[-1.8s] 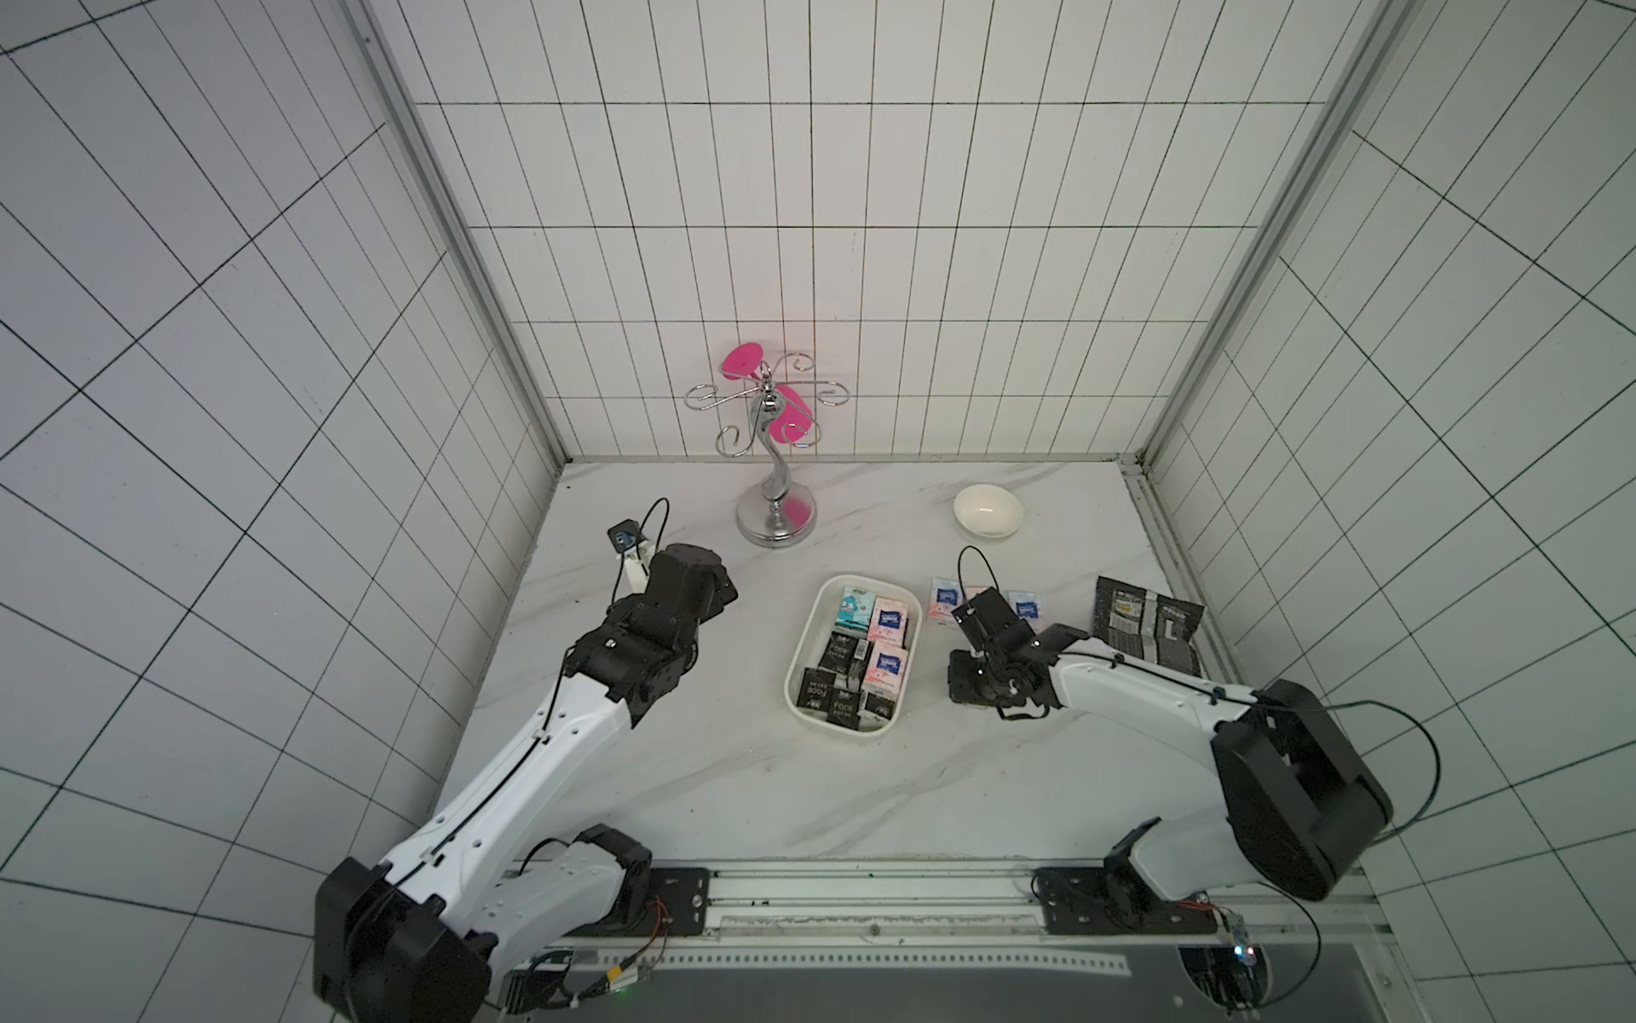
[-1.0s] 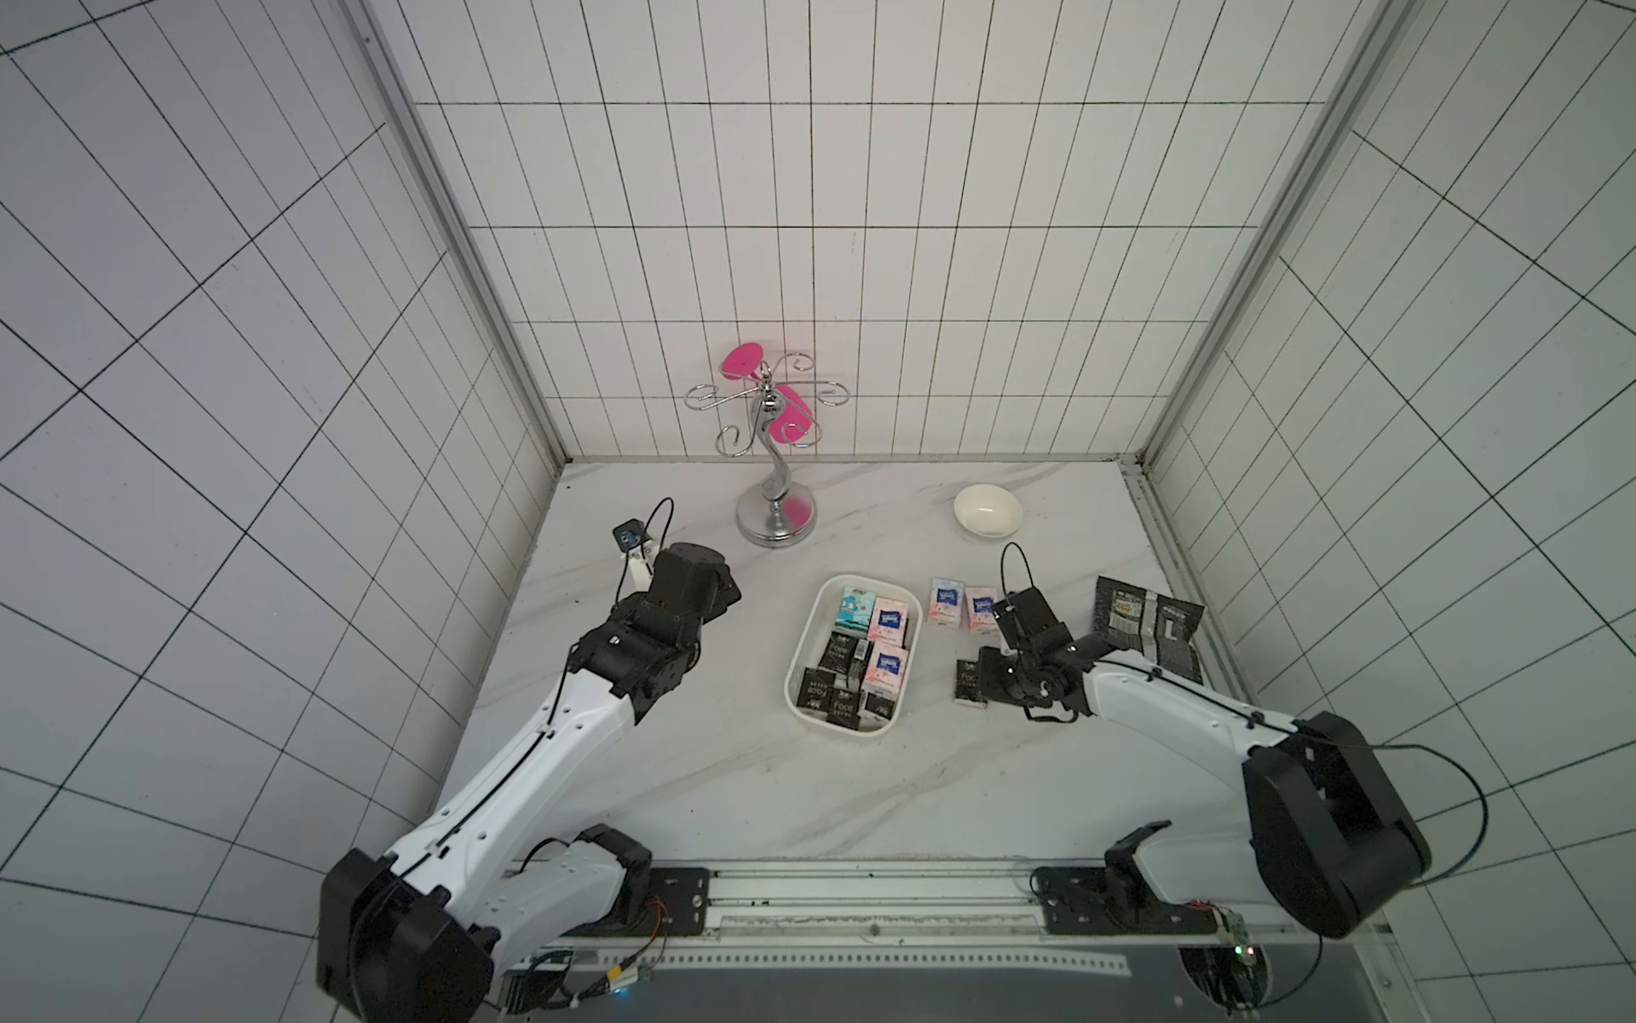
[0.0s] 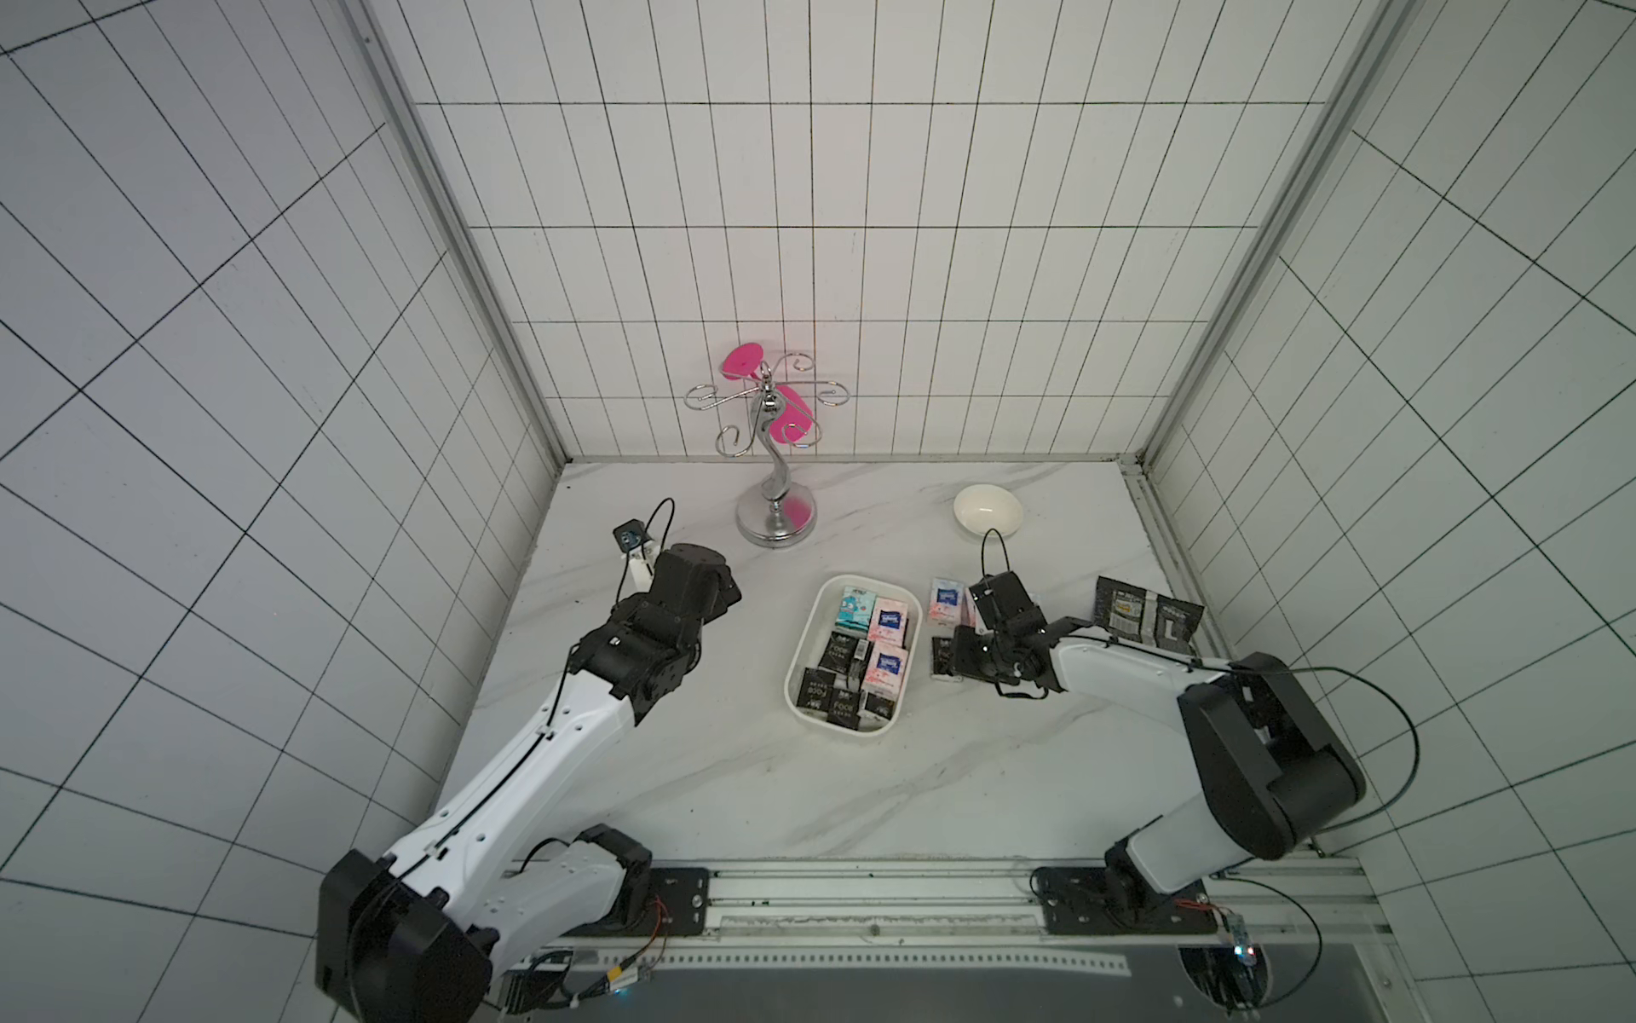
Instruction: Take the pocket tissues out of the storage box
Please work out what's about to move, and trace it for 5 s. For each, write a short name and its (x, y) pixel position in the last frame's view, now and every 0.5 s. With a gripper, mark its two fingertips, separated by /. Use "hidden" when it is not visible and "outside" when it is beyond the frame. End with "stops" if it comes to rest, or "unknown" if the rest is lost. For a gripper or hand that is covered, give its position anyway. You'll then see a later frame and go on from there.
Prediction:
robot's right gripper: (952, 658)/(961, 660) (957, 651)/(971, 655) (895, 609)/(915, 609) (837, 601)/(862, 598) (840, 610)/(870, 609) (838, 606)/(870, 609) (838, 606)/(873, 610) (853, 611)/(890, 614) (852, 618)/(887, 621) (831, 615)/(855, 616) (832, 600)/(857, 601)

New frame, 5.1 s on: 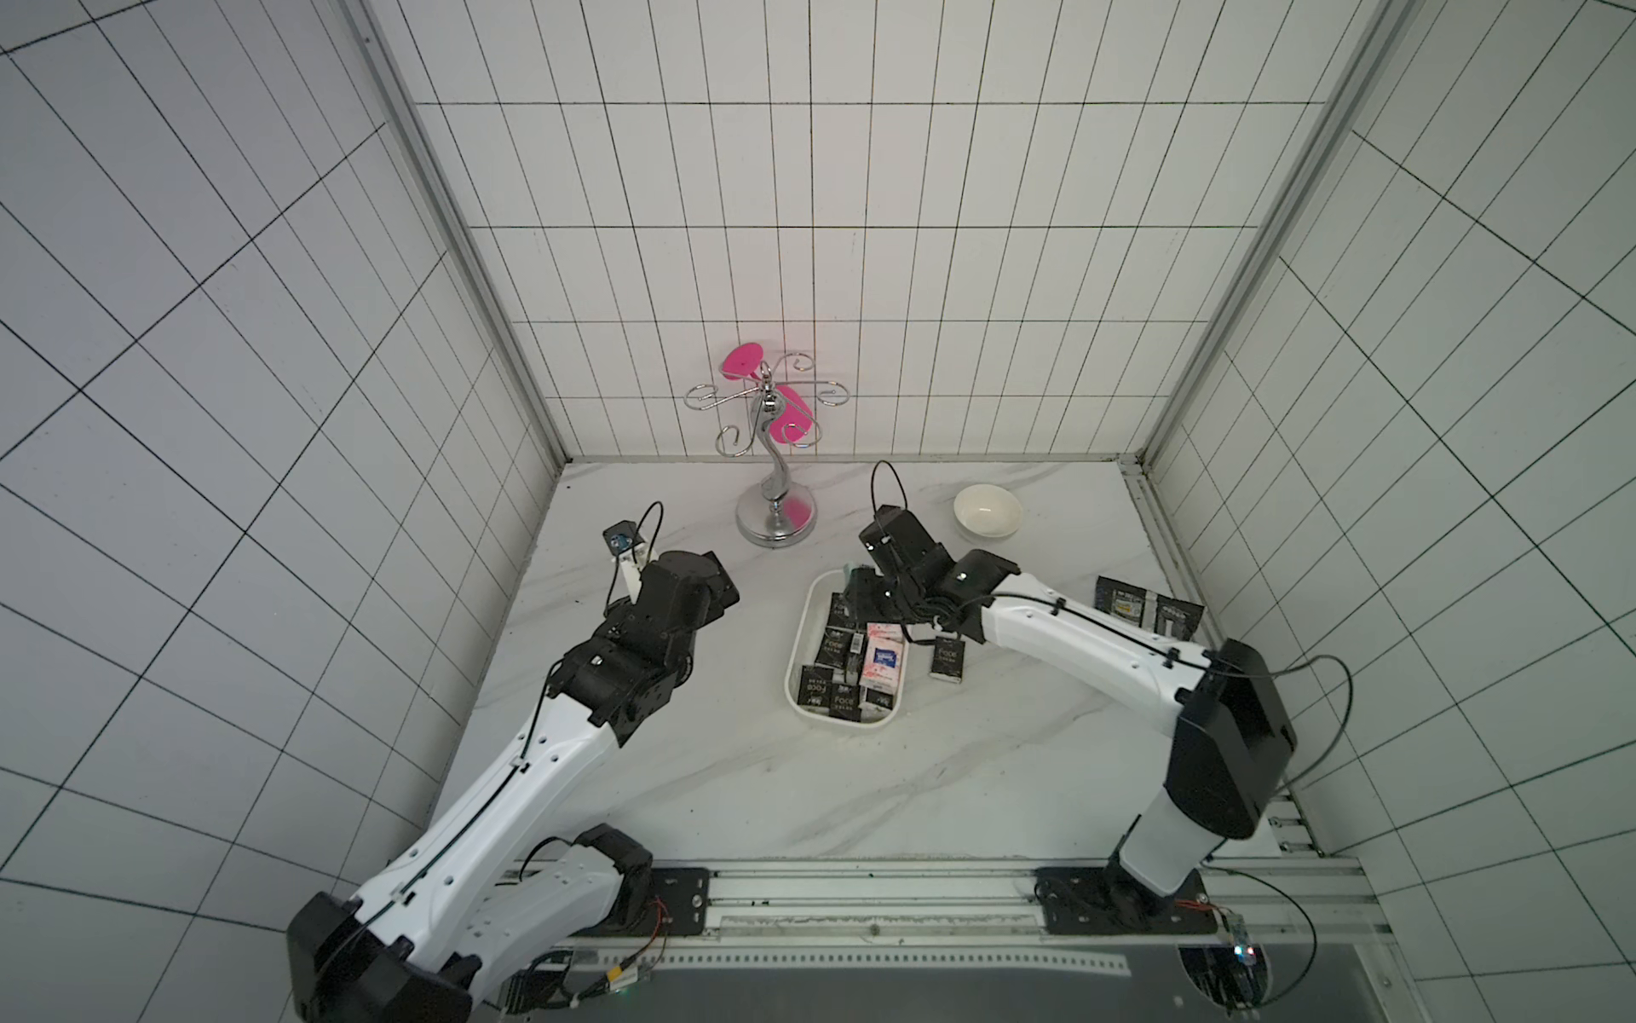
robot's right gripper: (847, 596)/(872, 597) (977, 675)/(1004, 681) (976, 682)/(1005, 686) (973, 672)/(1004, 675) (971, 666)/(1008, 670) (940, 604)/(978, 605) (868, 596)/(904, 592) (866, 602)/(903, 600) (865, 606)/(902, 604) (863, 610)/(894, 610) (850, 598)/(879, 598)

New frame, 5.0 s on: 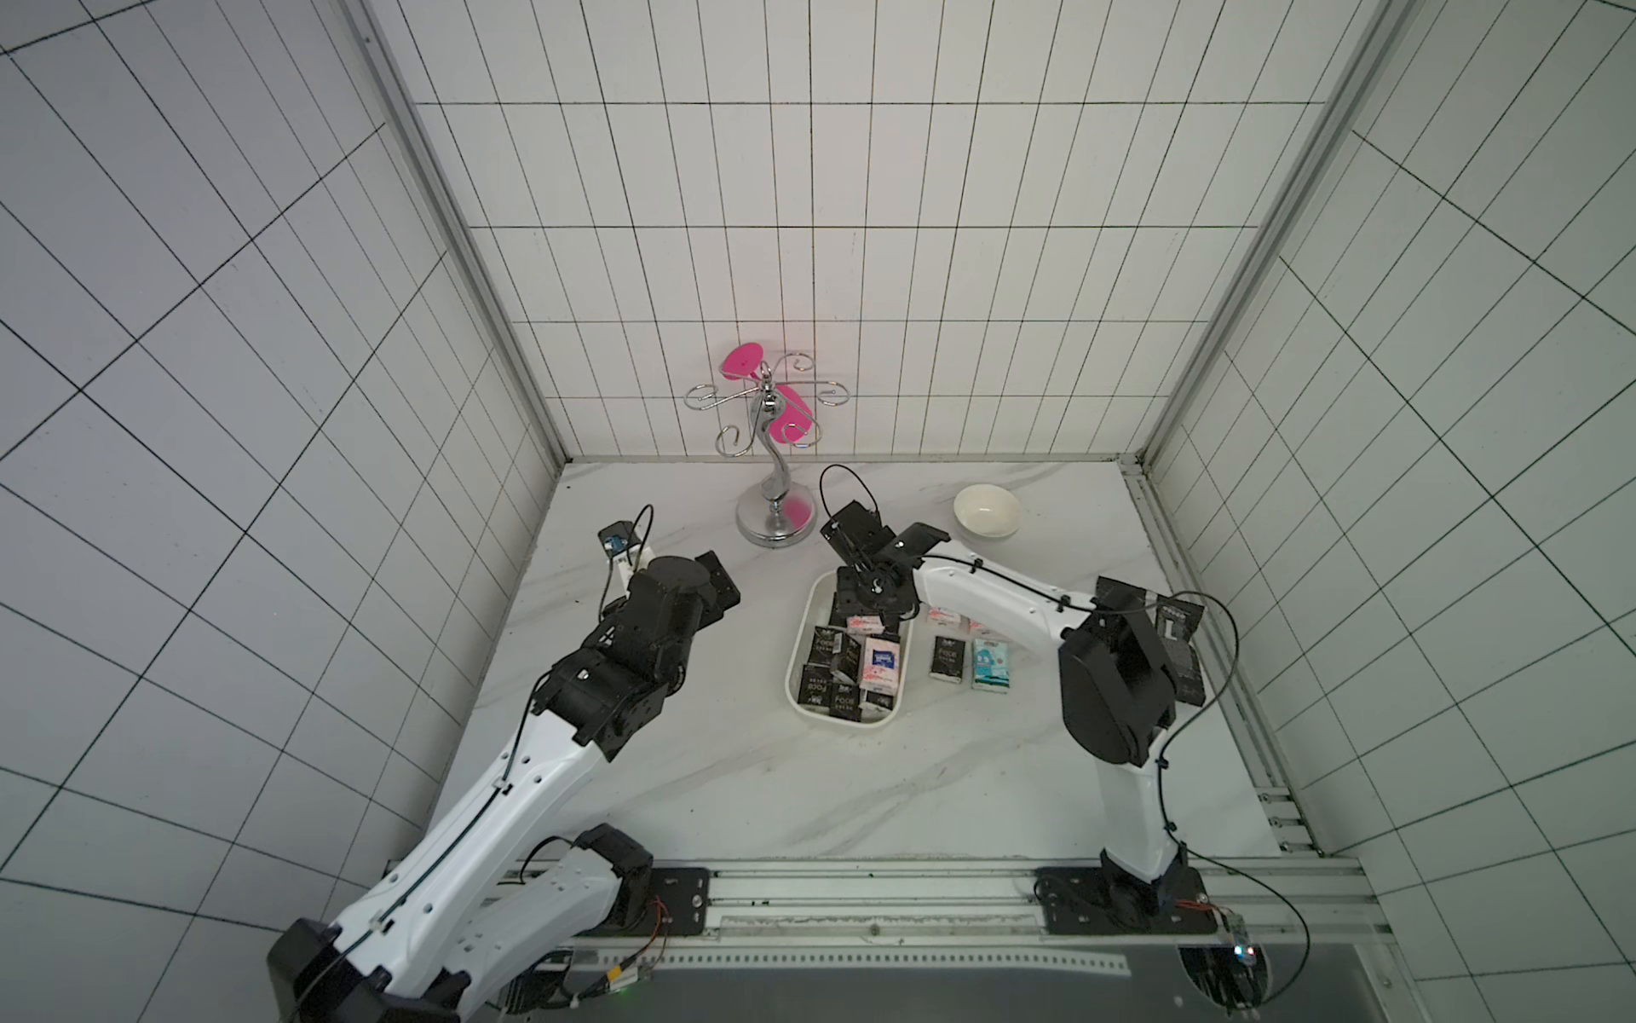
pink tissue pack: (867, 611) (979, 609) (1022, 650) (1028, 657) (1031, 665) (1032, 667) (1033, 668) (1033, 668) (1033, 668) hidden hidden
robot's right gripper: (850, 598)/(879, 598) (959, 586)/(991, 589) (1013, 639)/(1044, 644) (1018, 647)/(1048, 651) (1012, 657)/(1044, 660) (1012, 657)/(1048, 660) (986, 623)/(1026, 622) (859, 596)/(897, 592) (826, 590)/(861, 588) stops

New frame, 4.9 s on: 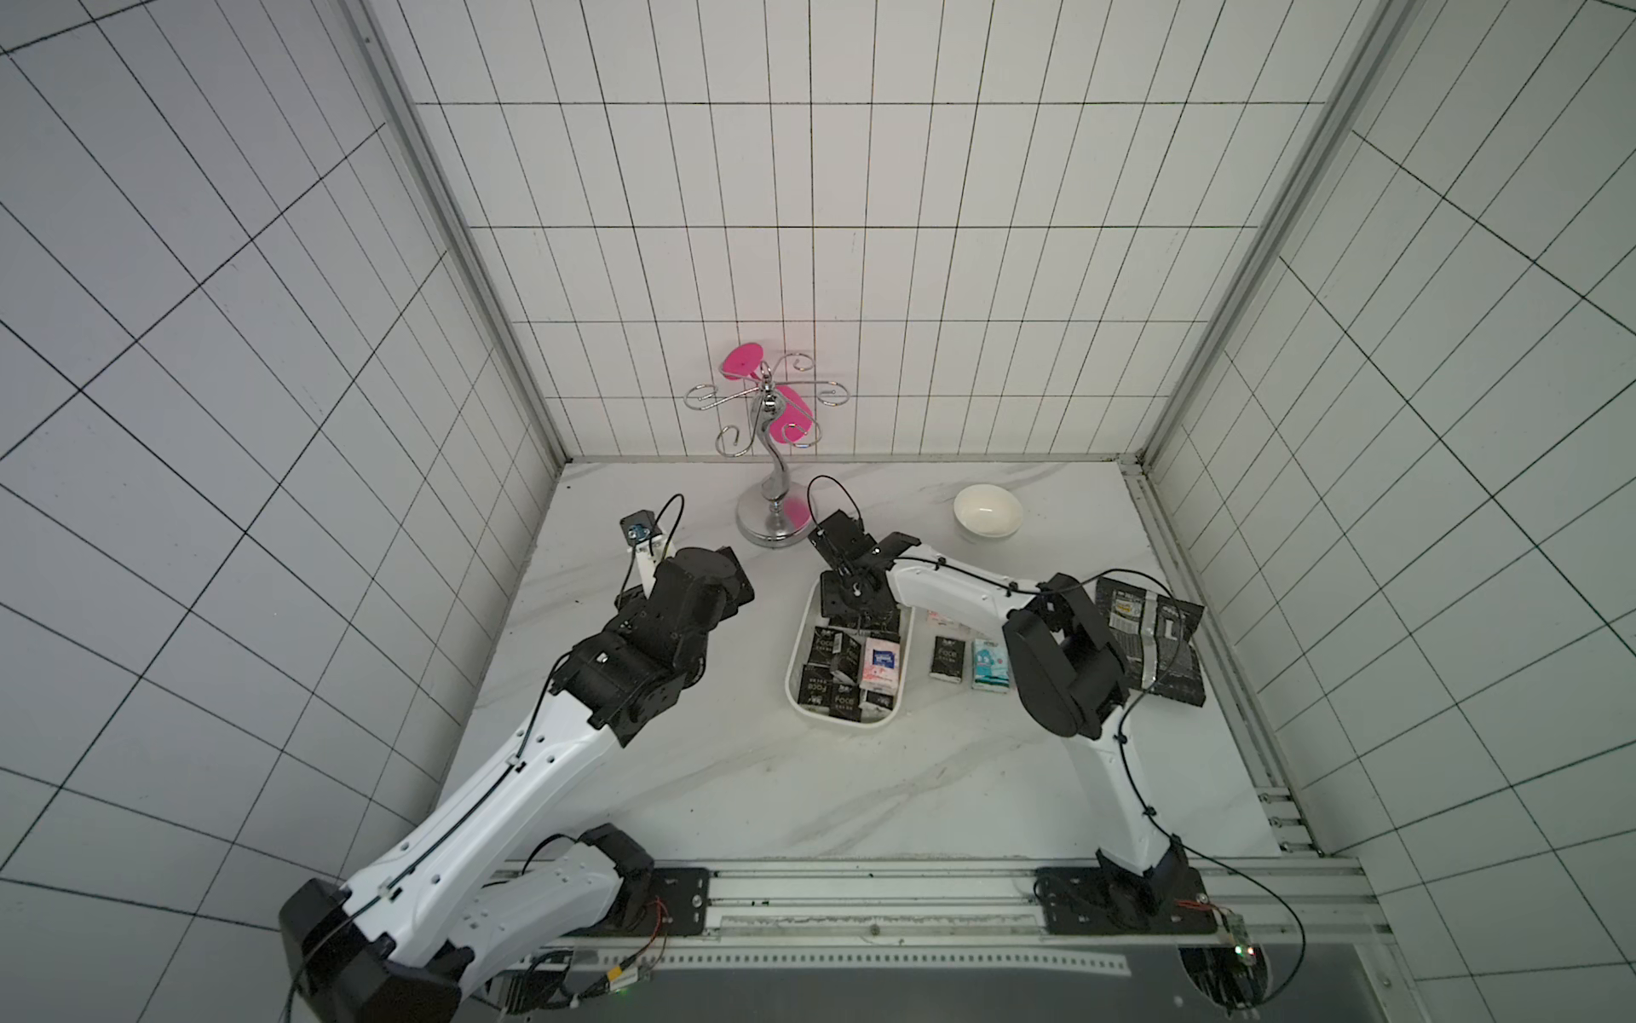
black tissue pack: (844, 609) (841, 606) (828, 606) (821, 596) (915, 632) (941, 685) (949, 707) stops
robot's right gripper: (832, 599)/(867, 599) (823, 601)/(856, 601) (812, 603)/(836, 604) (802, 580)/(827, 580) (894, 618)/(922, 618) (937, 693)/(965, 695) (929, 691)/(957, 694) (928, 697)/(961, 701) (930, 681)/(967, 683) (844, 646)/(882, 640) (842, 662)/(881, 653)

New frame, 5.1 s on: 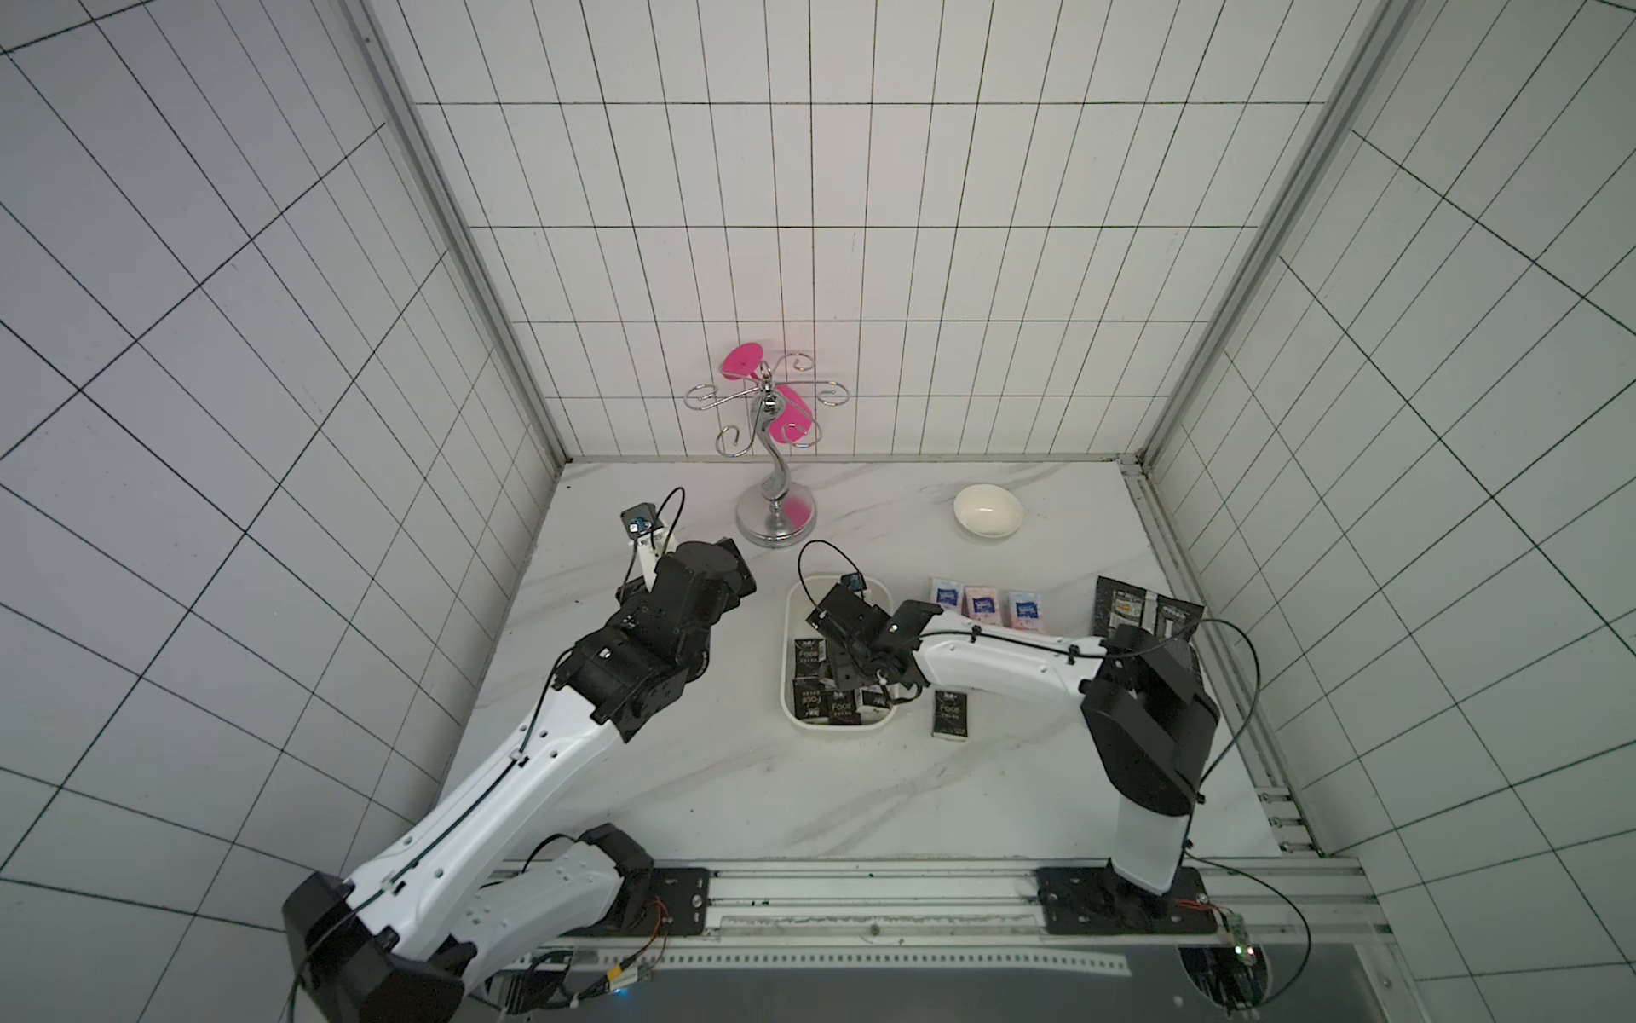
robot's right gripper: (842, 665)/(880, 656) (819, 654)/(852, 649) (825, 638)/(863, 632) (834, 653)/(872, 648) (836, 659)/(872, 654) (827, 650)/(861, 644) (836, 648)/(875, 641) (831, 648)/(872, 647) (840, 647)/(880, 649) (839, 655)/(872, 655) (847, 632)/(863, 632)

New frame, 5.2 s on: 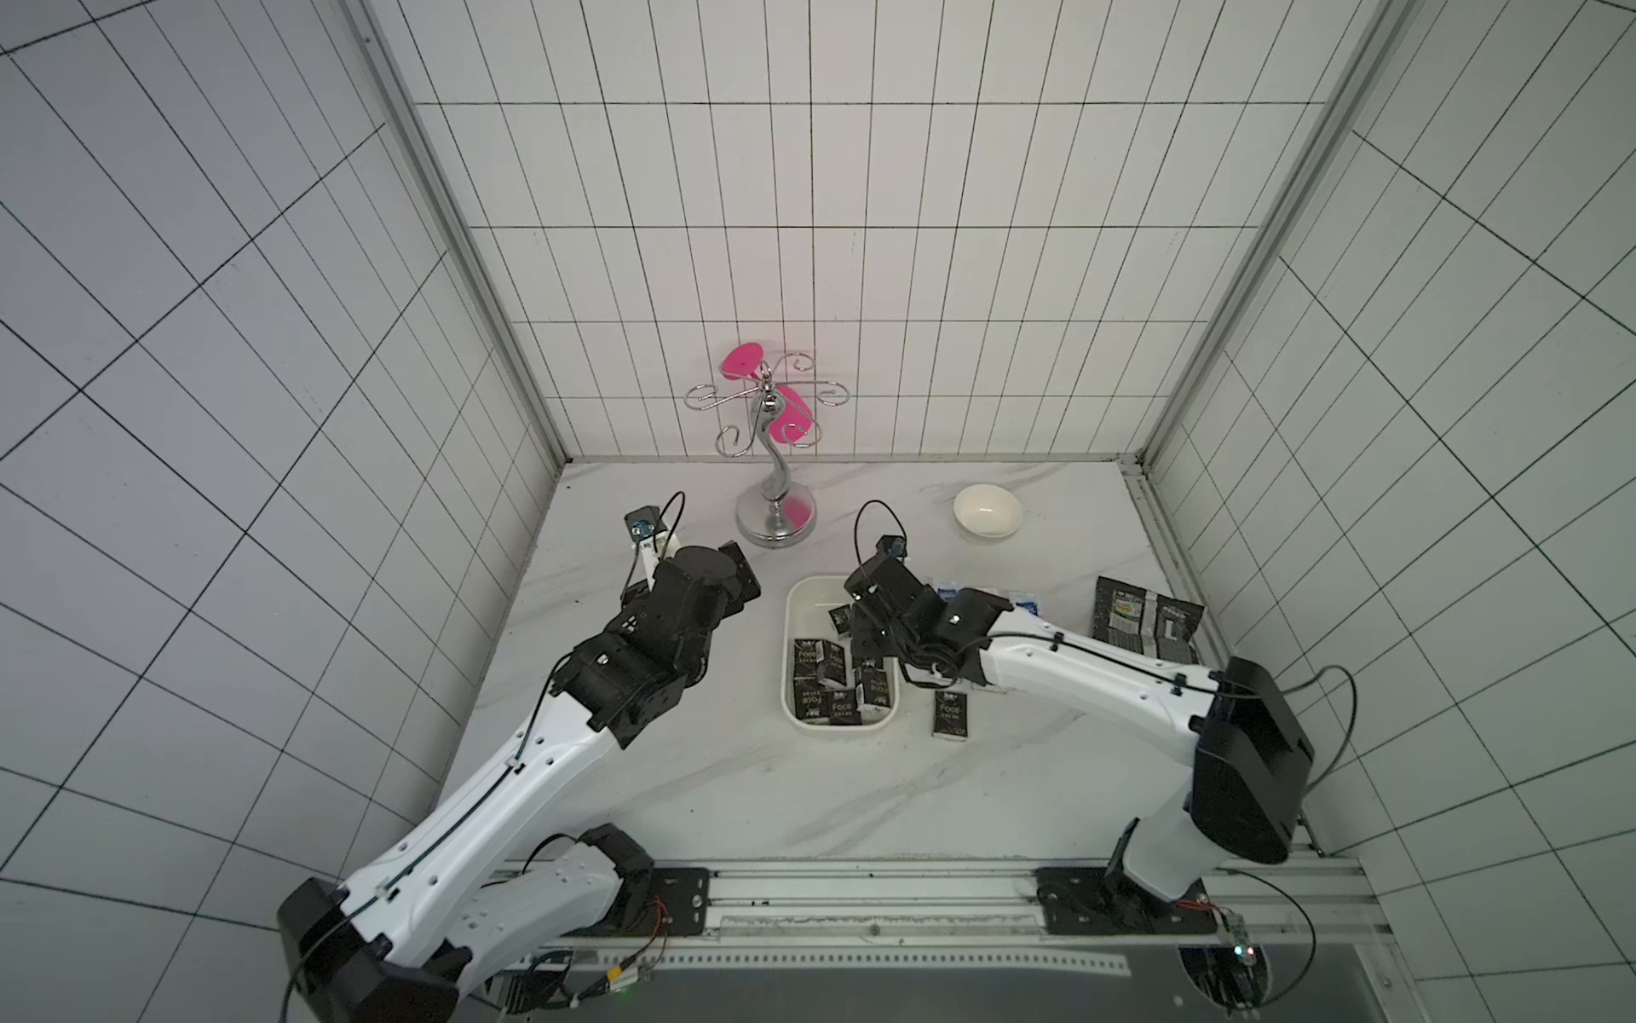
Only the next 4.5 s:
robot's right gripper: (861, 622)/(877, 622) (977, 707)/(995, 709) (984, 717)/(1002, 721) (974, 715)/(995, 720) (980, 721)/(1012, 730) (994, 720)/(1019, 726) (1011, 723)/(1029, 727) (1001, 725)/(1026, 726) (983, 716)/(1018, 716) (986, 706)/(1022, 707)

